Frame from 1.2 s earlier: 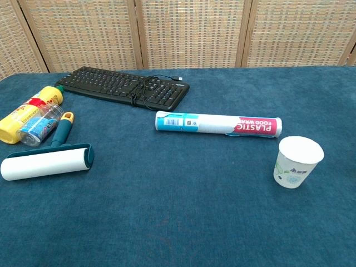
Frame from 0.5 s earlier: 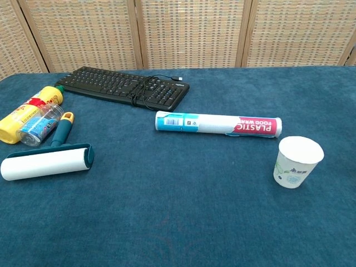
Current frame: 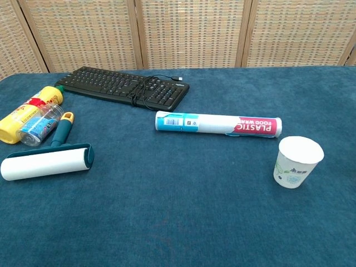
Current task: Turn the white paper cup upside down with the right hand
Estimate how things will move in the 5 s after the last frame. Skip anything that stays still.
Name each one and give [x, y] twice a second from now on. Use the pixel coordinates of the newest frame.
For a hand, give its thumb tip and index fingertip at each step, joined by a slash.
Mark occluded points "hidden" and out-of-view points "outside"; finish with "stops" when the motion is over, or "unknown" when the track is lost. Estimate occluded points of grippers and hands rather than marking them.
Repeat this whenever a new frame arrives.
white paper cup: [296, 162] [296, 162] [296, 162] [296, 162] [297, 162] [297, 161] [281, 152] [262, 150] [269, 153] [282, 161] [287, 169]
right robot hand: outside [355, 161]/[326, 107] [334, 168]/[302, 115] [311, 170]/[283, 125] [307, 171]/[286, 134] [308, 172]/[289, 137] [291, 163]/[279, 127] [270, 160]/[269, 127] [276, 163]/[273, 130] [287, 176]/[277, 133] [285, 189]/[274, 149]

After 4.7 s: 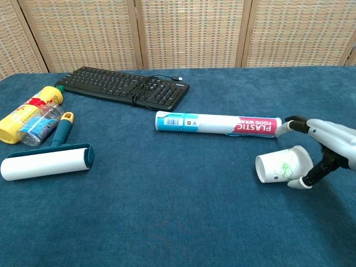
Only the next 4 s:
white paper cup: [285, 165] [288, 170] [287, 169] [287, 169] [286, 169] [270, 158] [253, 155] [260, 161] [270, 164]
right robot hand: [289, 184]/[276, 134] [283, 190]/[273, 154] [285, 188]/[274, 153] [278, 190]/[267, 154] [278, 188]/[270, 157] [259, 170]/[260, 139] [243, 160]/[250, 131] [252, 166]/[260, 137] [291, 173]/[285, 129]

